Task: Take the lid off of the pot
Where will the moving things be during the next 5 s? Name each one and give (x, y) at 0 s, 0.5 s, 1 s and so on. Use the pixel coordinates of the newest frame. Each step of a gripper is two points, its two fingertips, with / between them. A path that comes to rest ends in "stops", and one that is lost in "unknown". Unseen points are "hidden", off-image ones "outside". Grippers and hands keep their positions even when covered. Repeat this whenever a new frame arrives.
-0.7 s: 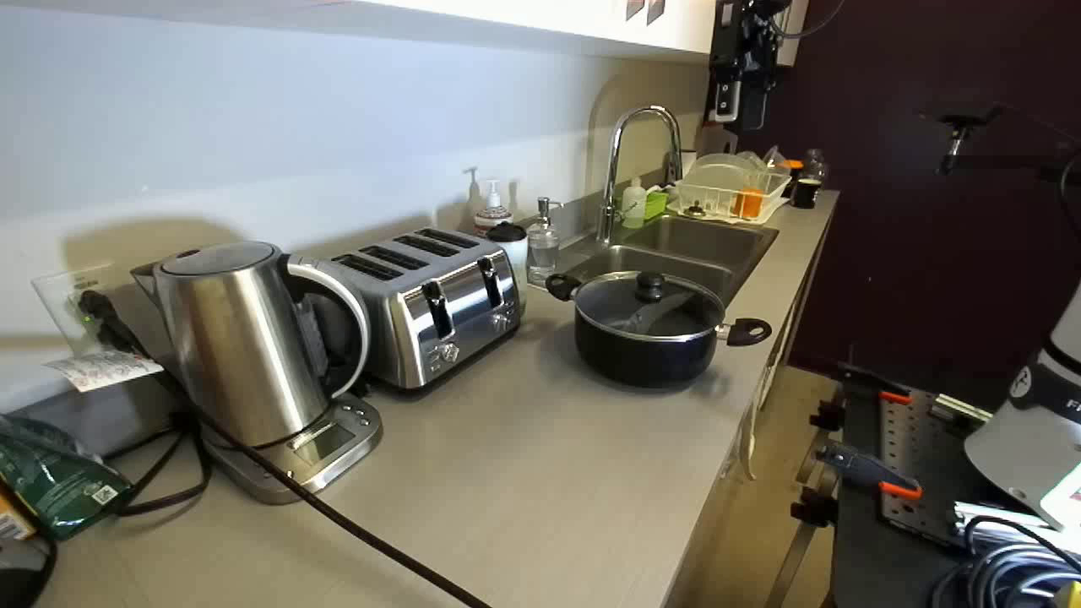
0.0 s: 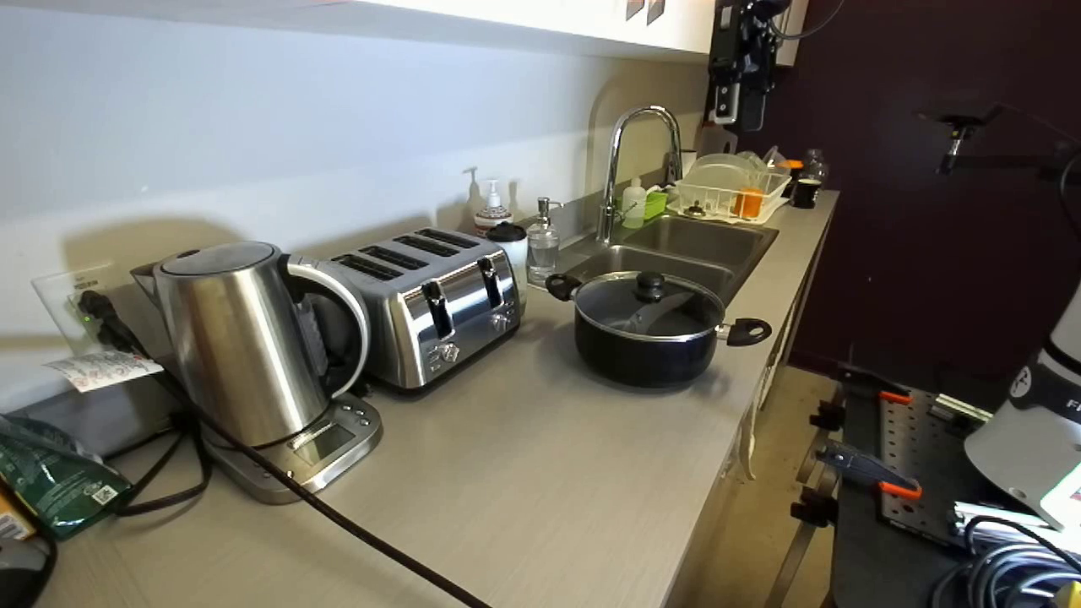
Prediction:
glass pot lid with black knob: (649, 302) (649, 302) (649, 302) (649, 302) (649, 302) (646, 302) (641, 300) (638, 296) (639, 299) (645, 309) (649, 350)
gripper: (749, 131)/(724, 127) (743, 170)/(720, 179) (720, 203)/(700, 222) (688, 230)/(669, 253) (672, 260)/(656, 284) (658, 271)/(642, 294) (640, 278)/(631, 291) (638, 277)/(629, 290) (640, 262)/(632, 275) (643, 267)/(638, 281) (642, 312)/(645, 334)

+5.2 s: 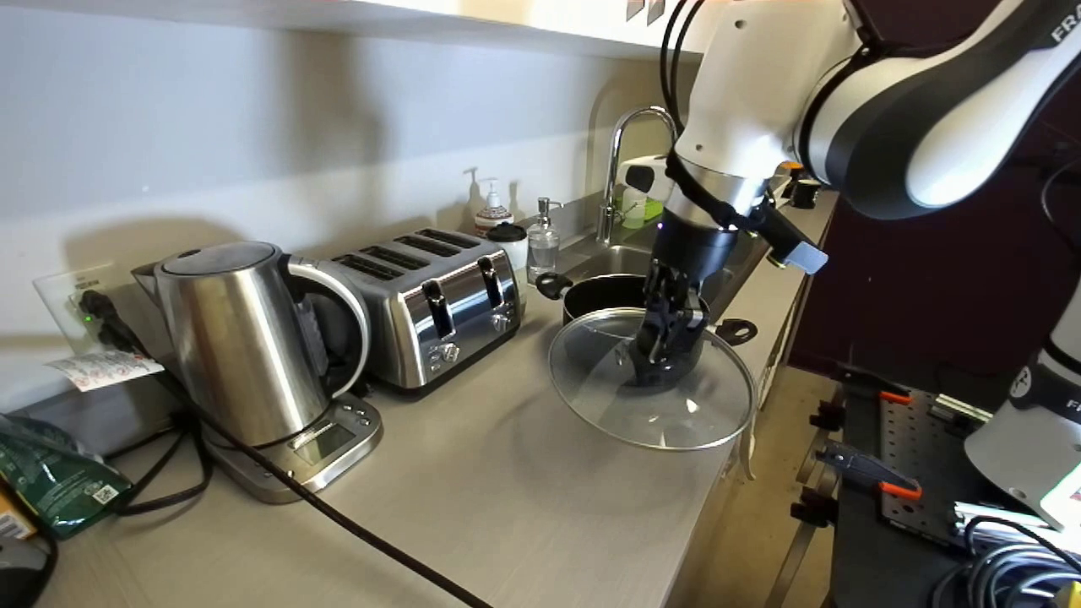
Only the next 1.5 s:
glass pot lid with black knob: (652, 377) (679, 435) (669, 451) (656, 464)
gripper: (643, 334)/(652, 360) (664, 388)/(683, 423) (662, 410)/(678, 441) (645, 422)/(659, 451)

